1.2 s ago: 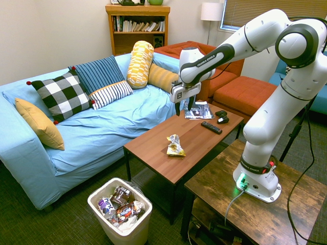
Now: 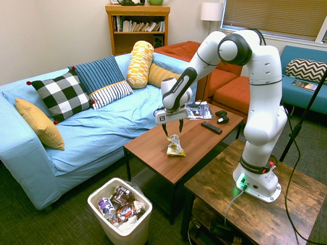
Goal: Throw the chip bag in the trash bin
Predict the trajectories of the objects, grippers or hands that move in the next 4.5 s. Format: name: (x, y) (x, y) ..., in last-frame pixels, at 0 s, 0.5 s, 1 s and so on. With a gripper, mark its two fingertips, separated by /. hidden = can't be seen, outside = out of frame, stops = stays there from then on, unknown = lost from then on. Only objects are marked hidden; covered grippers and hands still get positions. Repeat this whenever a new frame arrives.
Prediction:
yellow and white chip bag: (175, 146) (175, 146) (175, 146) (175, 146) (171, 144) (159, 145) (144, 162) (130, 184) (129, 191) (129, 199)
robot gripper: (167, 136)/(180, 133) (168, 139)/(179, 136) (168, 142)/(177, 140) (169, 144)/(175, 142) (166, 140)/(169, 139) (154, 141)/(156, 139) (136, 158)/(139, 156) (121, 180)/(123, 178) (119, 186)/(124, 182) (118, 188)/(129, 181)

